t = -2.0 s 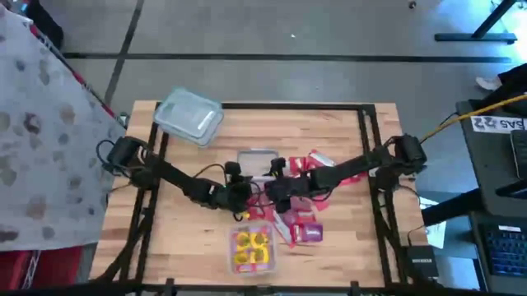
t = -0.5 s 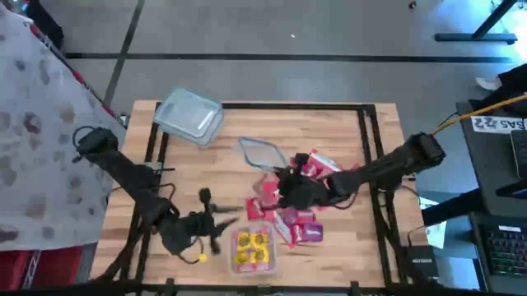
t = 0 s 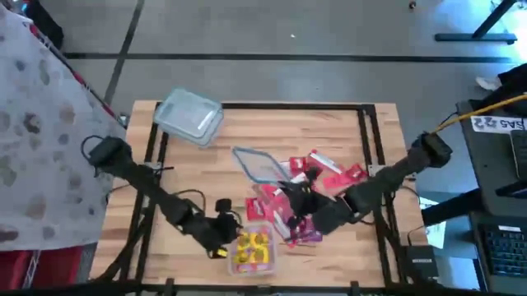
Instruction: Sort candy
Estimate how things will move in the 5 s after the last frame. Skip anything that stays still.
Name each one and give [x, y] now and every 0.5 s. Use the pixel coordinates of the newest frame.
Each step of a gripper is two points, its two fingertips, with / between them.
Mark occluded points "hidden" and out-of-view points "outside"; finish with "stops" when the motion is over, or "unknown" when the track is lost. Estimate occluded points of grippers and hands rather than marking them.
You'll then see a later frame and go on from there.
small clear lid with blue rim: [261, 166] [263, 169] [266, 169] [270, 169] [275, 174] [280, 179] [278, 182] [272, 182] [266, 182] [266, 189] [266, 194]
small container of yellow candy: [252, 249] [251, 245] [250, 231] [248, 217] [248, 208] [248, 202] [252, 198] [256, 197] [258, 197] [262, 196] [266, 196]
robot's left gripper: [242, 228]/[241, 233] [246, 225]/[246, 230] [247, 216]/[247, 221] [250, 191]/[251, 196] [254, 170]/[256, 174] [215, 189]/[217, 194] [225, 206]/[227, 209] [252, 216]/[254, 220] [248, 217]/[249, 221] [236, 218]/[238, 222] [230, 214]/[231, 218]
robot's right gripper: [279, 184]/[279, 183] [282, 187]/[282, 187] [282, 187]/[282, 187] [290, 190]/[290, 189] [304, 196]/[304, 196] [305, 200]/[305, 200] [302, 203]/[302, 203] [285, 199]/[286, 199] [278, 202]/[278, 202] [276, 208]/[276, 208] [276, 213]/[276, 213]

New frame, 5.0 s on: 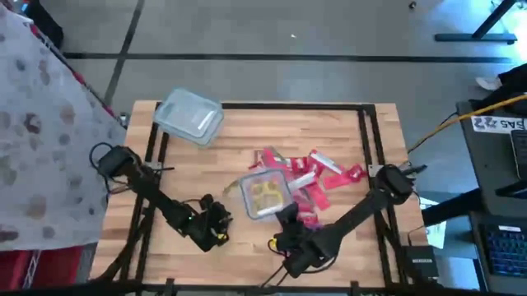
small clear lid with blue rim: [266, 194] [266, 194] [266, 195] [266, 195] [263, 194] [265, 194] [264, 203] [258, 206] [258, 205] [249, 214] [249, 213]
small container of yellow candy: [266, 196] [266, 196] [266, 196] [266, 196] [263, 195] [265, 195] [264, 205] [258, 206] [258, 206] [250, 215] [250, 214]
robot's left gripper: [230, 214]/[231, 218] [230, 213]/[232, 217] [230, 213]/[232, 217] [232, 214]/[234, 218] [243, 213]/[244, 218] [263, 191]/[264, 196] [259, 203]/[259, 208] [255, 204]/[256, 208] [255, 203]/[256, 208] [247, 215]/[248, 219] [245, 208]/[247, 212]
robot's right gripper: [276, 213]/[276, 213] [279, 216]/[279, 215] [279, 213]/[279, 213] [279, 216]/[279, 215] [277, 228]/[273, 217] [299, 215]/[299, 207] [289, 198]/[289, 198] [276, 205]/[276, 205] [277, 234]/[277, 234] [271, 202]/[271, 202] [274, 230]/[274, 230]

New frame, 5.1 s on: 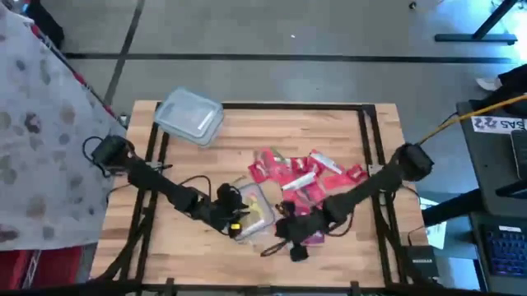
small clear lid with blue rim: [249, 212] [244, 213] [242, 212] [241, 209] [242, 201] [243, 201] [239, 200] [240, 207] [238, 204] [233, 199] [238, 202]
small container of yellow candy: [249, 213] [244, 213] [242, 212] [241, 210] [242, 202] [243, 202] [239, 201] [240, 207] [238, 205] [234, 200] [238, 203]
robot's left gripper: [245, 208]/[247, 212] [244, 212]/[245, 216] [244, 211]/[245, 215] [242, 206]/[243, 210] [244, 200]/[246, 204] [253, 192]/[254, 197] [240, 195]/[242, 199] [238, 201]/[240, 205] stops
robot's right gripper: [275, 236]/[275, 235] [264, 185]/[264, 185] [269, 211]/[269, 211] [260, 210]/[260, 210] [266, 174]/[266, 174] [262, 240]/[262, 240] [258, 223]/[258, 223] [265, 187]/[265, 187] [264, 213]/[264, 213] [251, 207]/[251, 207] [263, 173]/[263, 173]

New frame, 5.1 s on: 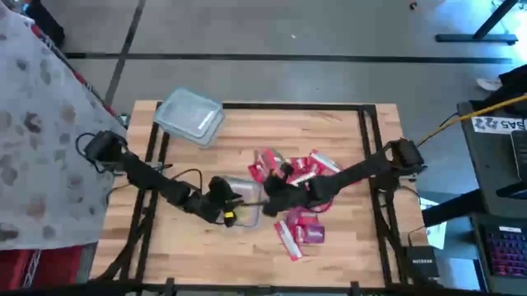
small clear lid with blue rim: [239, 202] [239, 202] [239, 197] [240, 193] [242, 190] [244, 187] [247, 201] [245, 201] [245, 202] [247, 200] [254, 195]
small container of yellow candy: [239, 203] [239, 203] [239, 197] [240, 194] [242, 191] [244, 188] [247, 202] [245, 202] [245, 202] [247, 201] [254, 196]
robot's left gripper: [239, 200]/[240, 204] [239, 199]/[241, 203] [238, 198]/[240, 201] [239, 200]/[241, 204] [239, 199]/[241, 202] [241, 199]/[241, 199] [245, 209]/[245, 209] [227, 206]/[227, 206] [220, 206]/[220, 206] [228, 198]/[228, 198] [236, 192]/[236, 192]
robot's right gripper: [261, 182]/[261, 182] [251, 233]/[251, 233] [256, 212]/[256, 212] [265, 191]/[265, 191] [252, 214]/[252, 214] [250, 203]/[250, 203] [261, 202]/[261, 202] [275, 203]/[276, 197] [267, 201]/[269, 192] [269, 202]/[270, 193] [277, 197]/[277, 188]

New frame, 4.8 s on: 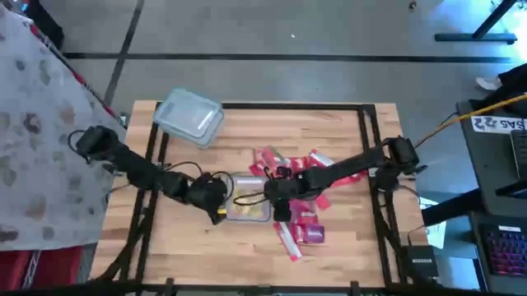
small clear lid with blue rim: [249, 199] [259, 182] [266, 161] [272, 143] [275, 130] [276, 124] [279, 124] stops
small container of yellow candy: [249, 200] [259, 182] [266, 163] [272, 145] [275, 132] [276, 126] [279, 126] stops
robot's left gripper: [230, 197]/[230, 197] [240, 177]/[240, 177] [247, 158]/[247, 158] [255, 141]/[255, 141] [259, 123]/[259, 123] [260, 125]/[260, 125] [255, 126]/[255, 126] [249, 150]/[249, 150] [218, 163]/[218, 164] [219, 150]/[219, 151] [198, 135]/[199, 143]
robot's right gripper: [270, 200]/[271, 191] [283, 187]/[283, 178] [289, 168]/[290, 159] [294, 154]/[296, 145] [294, 135]/[297, 126] [297, 126]/[300, 118] [303, 123]/[307, 115] [294, 141]/[298, 132] [279, 187]/[281, 176] [277, 194]/[279, 184] [278, 195]/[280, 185]

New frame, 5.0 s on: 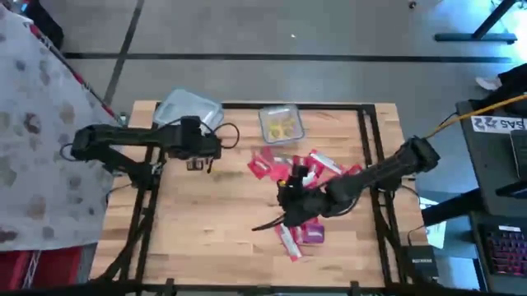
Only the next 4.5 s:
large clear lidded container: [189, 114] [189, 114] [188, 114] [188, 114] [200, 132] [218, 159] [236, 187] [239, 210] [237, 223] [238, 224]
robot's left gripper: [198, 135]/[199, 143] [196, 125]/[197, 139] [198, 126]/[199, 138] [201, 131]/[201, 134] [206, 131]/[206, 133] [219, 149]/[219, 152] [235, 206]/[234, 209] [235, 239]/[234, 241] [231, 247]/[227, 259] [203, 222]/[206, 232]
robot's right gripper: [278, 195]/[280, 185] [277, 197]/[279, 187] [277, 197]/[279, 187] [275, 197]/[277, 187] [275, 197]/[277, 187] [286, 188]/[289, 178] [293, 191]/[297, 180] [291, 191]/[296, 181] [288, 200]/[292, 189] [276, 210]/[279, 200]

